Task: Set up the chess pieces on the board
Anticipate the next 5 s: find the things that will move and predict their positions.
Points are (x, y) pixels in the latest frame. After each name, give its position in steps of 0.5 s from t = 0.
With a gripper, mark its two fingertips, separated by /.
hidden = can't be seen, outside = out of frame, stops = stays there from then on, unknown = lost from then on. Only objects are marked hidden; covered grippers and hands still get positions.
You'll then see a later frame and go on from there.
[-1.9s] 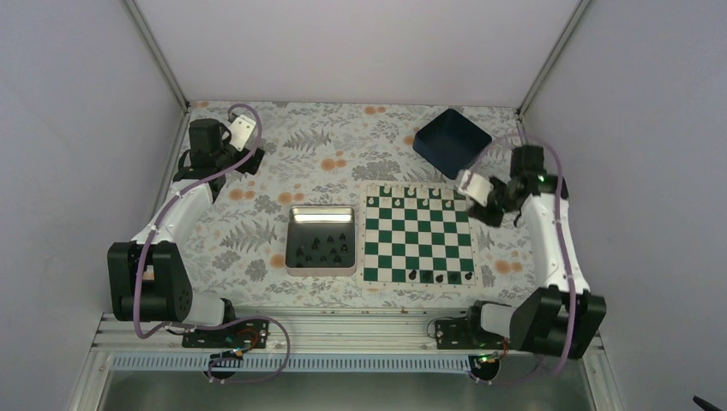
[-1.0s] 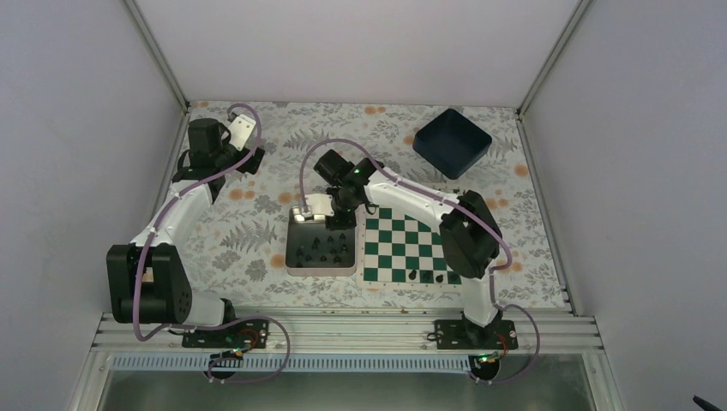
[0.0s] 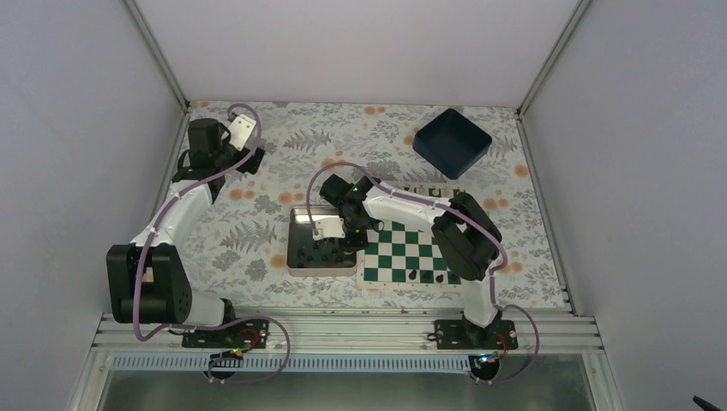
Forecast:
robot's right gripper: (347, 252)/(346, 243) (344, 249)/(344, 240) (344, 248)/(344, 244) (342, 232)/(342, 229) (380, 261)/(380, 258) (368, 272)/(368, 269) (368, 272)/(368, 270) (369, 276)/(369, 269) (350, 247)/(349, 233) (338, 252)/(337, 243) (339, 259)/(338, 250)

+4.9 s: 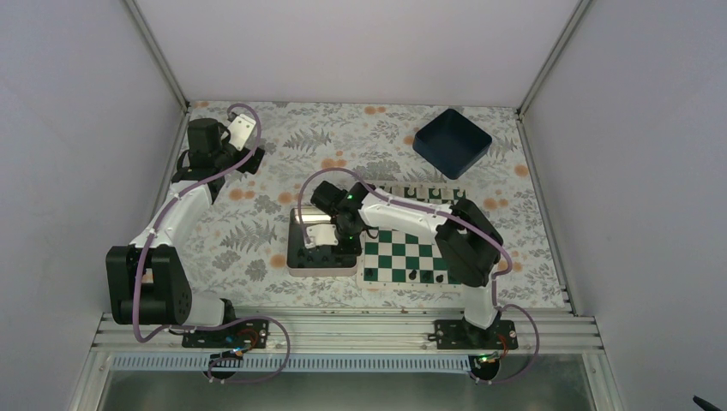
black chess piece: (337, 259) (337, 259) hidden hidden hidden hidden (399, 275) stops
robot's right gripper: (339, 258)/(338, 249) (339, 261)/(338, 253) (338, 260)/(337, 256) (341, 243)/(341, 240) (395, 249)/(395, 247) (402, 273)/(402, 271) (398, 271)/(398, 268) (398, 272)/(398, 269) (398, 275)/(399, 267) (387, 252)/(388, 236) (351, 239)/(351, 223)

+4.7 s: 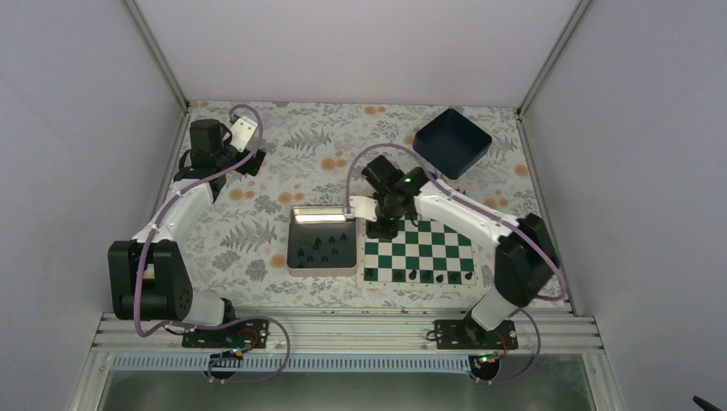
black chess pawn: (343, 237) hidden hidden hidden hidden hidden hidden hidden (369, 260) stops
robot's right gripper: (370, 237)/(371, 221) (344, 235)/(344, 220) (346, 240)/(345, 226) (346, 242)/(345, 230) (343, 238)/(342, 236) (354, 225)/(354, 223) (378, 251)/(378, 249) (370, 259)/(370, 256) (369, 260)/(369, 257) (370, 262)/(370, 255) (340, 227)/(340, 214)

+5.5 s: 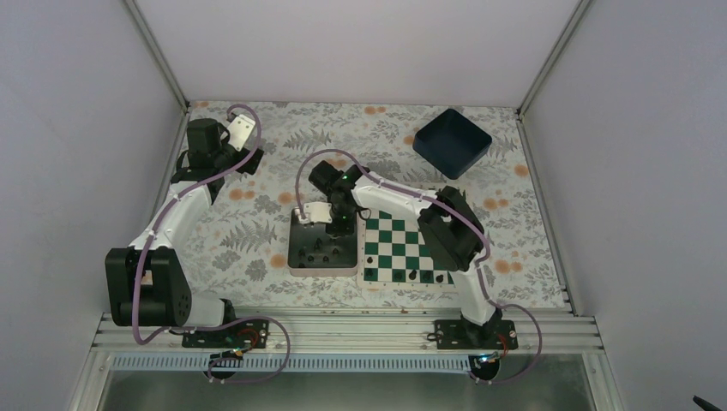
black chess pawn: (331, 240) (331, 240) hidden hidden hidden hidden hidden hidden hidden hidden (384, 260)
robot's right gripper: (334, 237)/(334, 226) (332, 240)/(331, 229) (332, 241)/(331, 233) (332, 240)/(332, 237) (353, 223)/(353, 221) (390, 254)/(391, 252) (382, 262)/(382, 259) (384, 261)/(384, 258) (370, 248)/(372, 234) (324, 242)/(323, 228) (323, 242)/(322, 229)

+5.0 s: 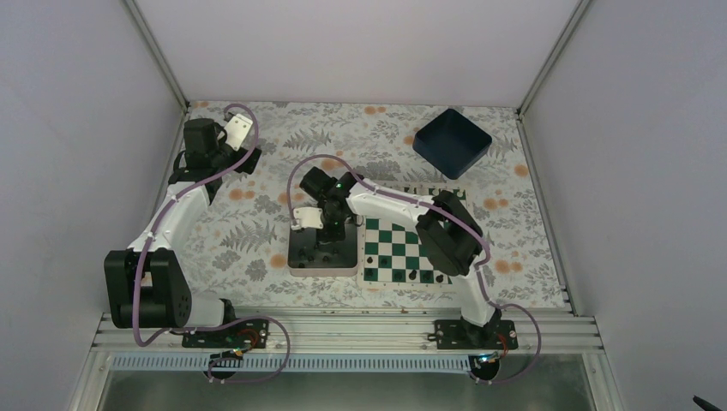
black chess pawn: (318, 241) hidden hidden hidden hidden hidden hidden (398, 260) stops
robot's right gripper: (323, 242)/(322, 229) (320, 242)/(319, 230) (318, 241)/(318, 233) (321, 231)/(320, 227) (379, 216)/(380, 213) (405, 252)/(406, 248) (400, 259)/(400, 256) (399, 262)/(399, 259) (398, 264)/(399, 257) (377, 238)/(378, 225) (324, 246)/(322, 233)

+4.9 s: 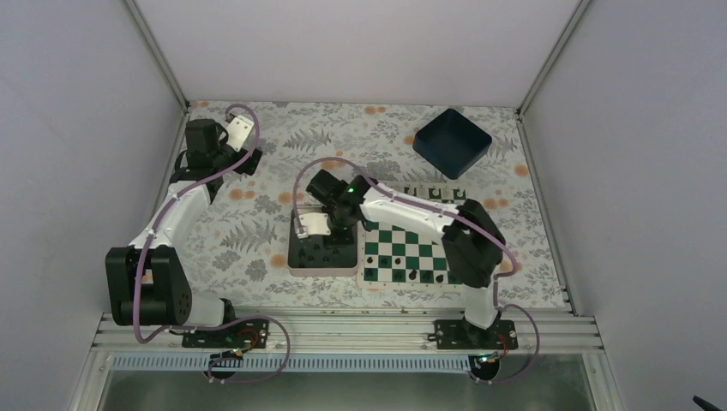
black chess pawn: (316, 246) hidden hidden hidden hidden hidden hidden hidden hidden (412, 261) (412, 261)
robot's right gripper: (328, 247)/(327, 234) (320, 249)/(318, 237) (317, 250)/(316, 239) (316, 246)/(316, 245) (363, 211)/(363, 210) (414, 255)/(414, 253) (410, 260)/(410, 258) (412, 260)/(412, 258) (408, 257)/(412, 243) (348, 236)/(348, 221) (332, 253)/(330, 240)

